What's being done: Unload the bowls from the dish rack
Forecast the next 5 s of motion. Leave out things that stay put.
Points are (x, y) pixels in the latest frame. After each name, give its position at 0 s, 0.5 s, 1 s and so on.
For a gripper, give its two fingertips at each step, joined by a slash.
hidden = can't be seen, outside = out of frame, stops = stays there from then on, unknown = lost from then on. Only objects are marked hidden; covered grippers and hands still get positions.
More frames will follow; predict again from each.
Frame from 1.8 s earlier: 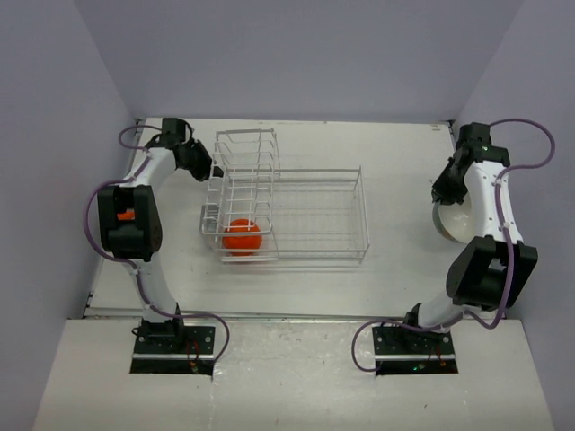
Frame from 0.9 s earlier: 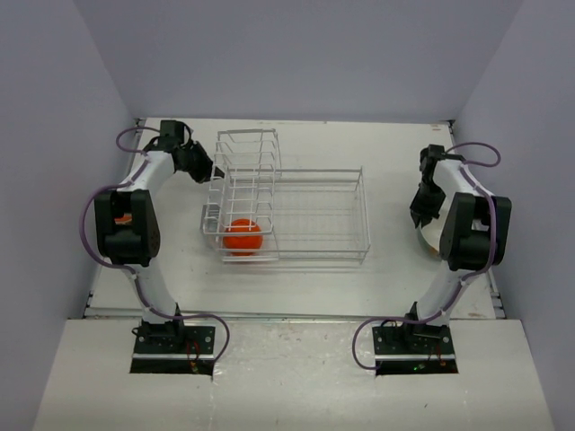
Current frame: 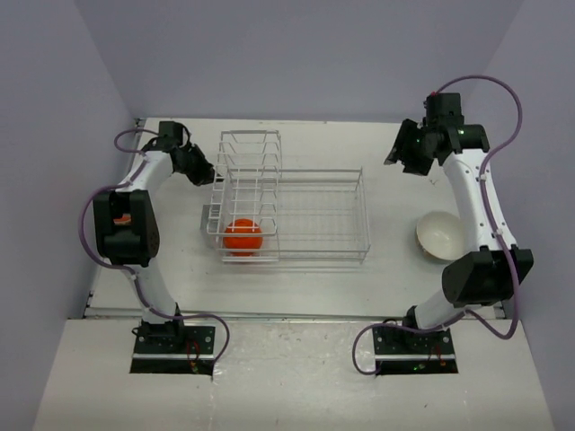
orange bowl: (242, 237) (242, 237) (242, 237) (242, 235) (242, 234) (245, 233) (258, 225) (278, 211) (294, 195) (301, 189) (303, 188)
robot's left gripper: (222, 179)/(222, 179) (218, 172)/(218, 172) (216, 173)/(217, 173) (214, 177)/(219, 171) (211, 175)/(216, 171) (213, 172)/(213, 172) stops
robot's right gripper: (387, 163)/(404, 170) (309, 200)/(309, 200) (275, 218)/(275, 218) (259, 216)/(259, 217) (246, 226)/(246, 226) (246, 227)/(246, 227) (260, 221)/(260, 221) (284, 203)/(284, 203) (303, 183)/(303, 183) (311, 177)/(311, 177) (308, 162)/(328, 171)

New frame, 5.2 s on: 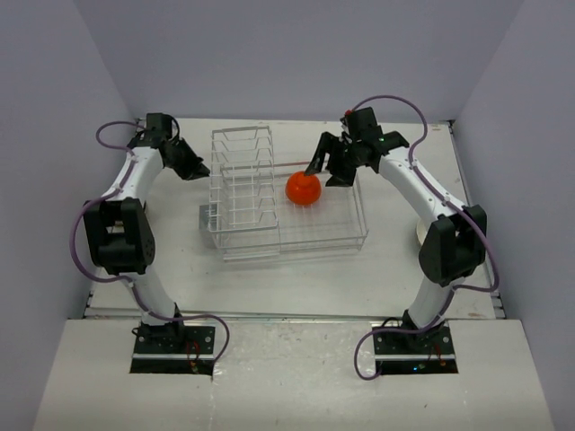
robot's right gripper: (306, 174)/(326, 184) (299, 181)/(322, 197) (291, 187)/(307, 208) (284, 181)/(299, 205) (302, 184)/(311, 211) (302, 180)/(309, 207) (301, 184)/(306, 210) (302, 183)/(307, 209) (302, 182)/(308, 208) (307, 179)/(313, 204) (308, 179)/(315, 204)

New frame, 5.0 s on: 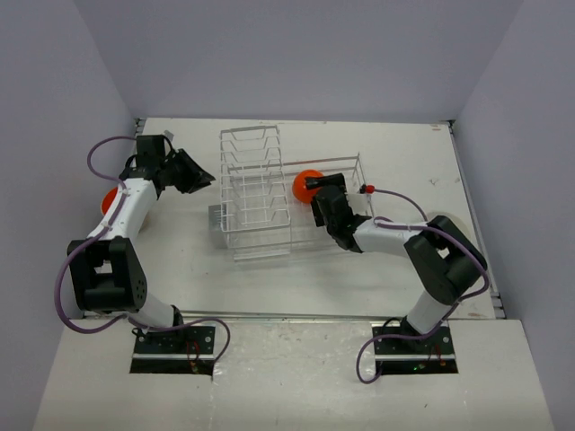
orange bowl: (310, 186) (311, 186) (311, 186) (311, 186) (309, 185) (296, 184) (289, 184) (281, 187) (265, 200) (257, 207) (257, 207)
robot's right gripper: (308, 179)/(315, 204) (314, 180)/(321, 206) (313, 179)/(320, 204) (310, 178)/(316, 204) (307, 175)/(316, 200) (306, 166)/(314, 190) (300, 171)/(306, 189) (292, 175)/(297, 188) (282, 174)/(286, 184) (277, 188)/(288, 200) (276, 198)/(289, 208)

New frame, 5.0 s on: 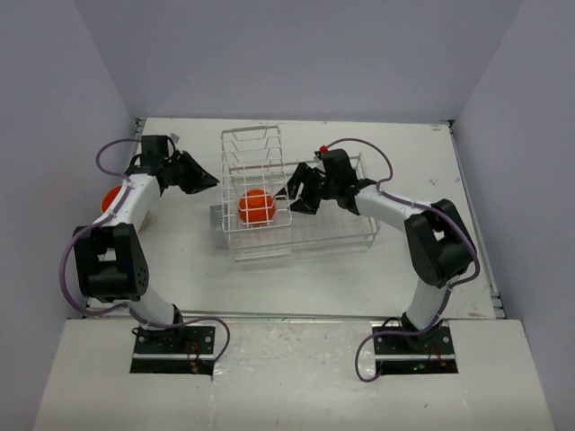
robot's right gripper: (275, 198)/(288, 208) (264, 202)/(280, 217) (260, 205)/(277, 219) (264, 197)/(284, 211) (262, 201)/(281, 214) (259, 203)/(278, 217) (259, 201)/(278, 213) (257, 203)/(275, 216) (255, 199)/(272, 212) (255, 196)/(271, 208) (253, 195)/(265, 205)

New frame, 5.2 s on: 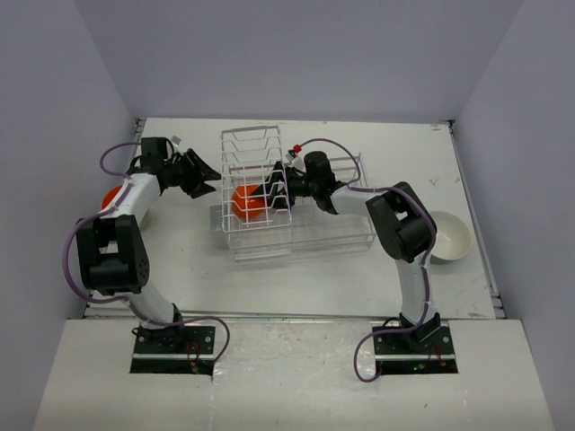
orange bowl: (249, 201) (248, 197) (246, 191) (251, 192) (265, 199) (278, 203) (341, 180) (404, 172) (445, 218) (444, 230) (439, 234)
robot's right gripper: (252, 196)/(262, 205) (252, 192)/(258, 201) (250, 184)/(252, 188) (249, 183)/(250, 185) (258, 195)/(258, 196) (280, 194)/(280, 194) (326, 149)/(326, 149) (399, 163)/(400, 163) (432, 214)/(433, 214) (429, 228)/(430, 228) (425, 231)/(426, 231)

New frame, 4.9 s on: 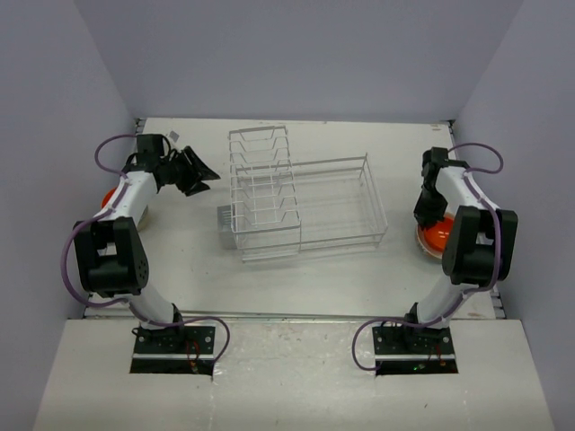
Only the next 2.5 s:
robot's left gripper: (209, 186)/(218, 177) (210, 187)/(219, 178) (211, 188)/(220, 179) (210, 184)/(220, 174) (202, 160)/(218, 152) (184, 153)/(210, 147)
robot's right gripper: (426, 230)/(427, 230) (425, 233)/(426, 233) (422, 232)/(429, 234) (422, 217)/(441, 223) (425, 176)/(457, 192) (386, 196)/(418, 206)

